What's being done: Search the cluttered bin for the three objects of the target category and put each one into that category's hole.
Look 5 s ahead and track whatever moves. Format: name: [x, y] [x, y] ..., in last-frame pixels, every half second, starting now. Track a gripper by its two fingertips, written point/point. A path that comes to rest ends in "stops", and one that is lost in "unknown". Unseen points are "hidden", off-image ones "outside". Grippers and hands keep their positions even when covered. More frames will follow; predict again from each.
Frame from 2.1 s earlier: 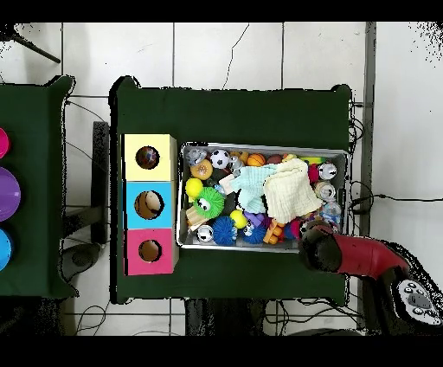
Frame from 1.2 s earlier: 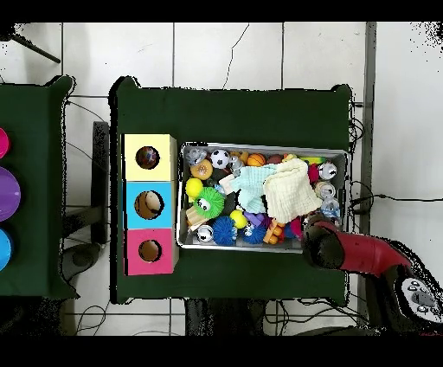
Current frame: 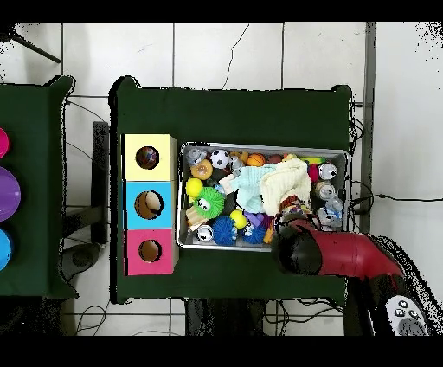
multicolored dotted cloth: [300, 217] [292, 212] [285, 209] [276, 204] [252, 196] [213, 187] [189, 187] [178, 182] [175, 174] [176, 171] [173, 170]
gripper: [296, 212]/[296, 212] [285, 211]/[285, 211] [275, 211]/[275, 211] [263, 202]/[263, 202] [235, 194]/[235, 194] [199, 194]/[199, 194] [173, 197]/[173, 197] [160, 181]/[160, 181] [155, 169]/[155, 169] [156, 169]/[156, 169] [151, 168]/[151, 168]

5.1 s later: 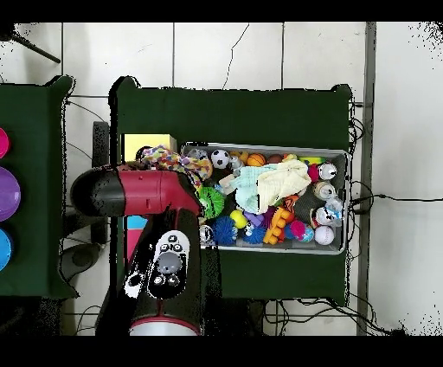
gripper: [148, 167]/[148, 167] [138, 162]/[138, 162] [144, 149]/[144, 149] [145, 147]/[145, 147] [145, 147]/[145, 147] [148, 146]/[148, 146] stops

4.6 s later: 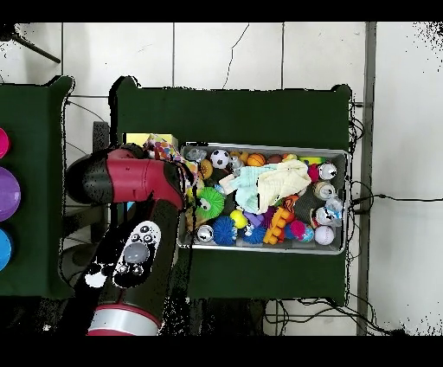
gripper: [151, 146]/[151, 146] [151, 146]/[151, 146] [152, 146]/[152, 146] [152, 146]/[152, 146] [152, 146]/[152, 146] [152, 146]/[152, 146] [152, 147]/[152, 147] [162, 149]/[162, 149] stops

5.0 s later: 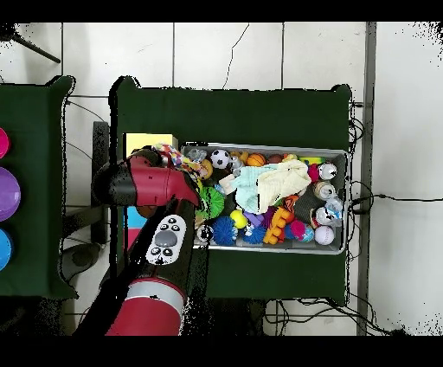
gripper: [160, 149]/[162, 149] [162, 149]/[162, 149] [162, 149]/[162, 149] [162, 151]/[162, 151] [159, 154]/[159, 154] [156, 155]/[156, 155] [153, 154]/[153, 154] [144, 157]/[159, 160] [140, 158]/[155, 160] [132, 164]/[148, 166] [130, 165]/[144, 167]

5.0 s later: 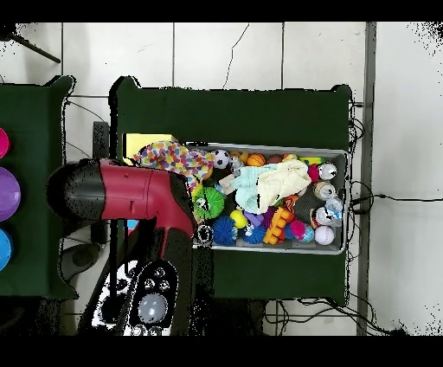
gripper: [128, 167]/[144, 169] [143, 159]/[143, 159] [152, 151]/[152, 151] [163, 147]/[163, 147] [166, 143]/[166, 143] [165, 145]/[165, 145] [160, 149]/[160, 149] [156, 155]/[156, 155] [156, 158]/[156, 158] [159, 153]/[159, 153] [158, 147]/[158, 147]

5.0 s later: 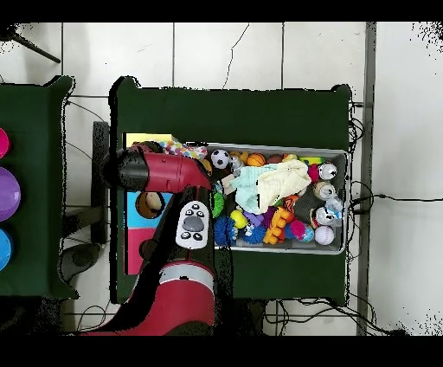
gripper: [157, 147]/[157, 147] [149, 152]/[149, 152] [138, 162]/[138, 162] [136, 157]/[136, 157] [146, 155]/[146, 155] [153, 143]/[153, 143] [162, 136]/[162, 136] [169, 136]/[169, 136] [174, 140]/[174, 140] [171, 146]/[171, 146] [161, 154]/[161, 154]

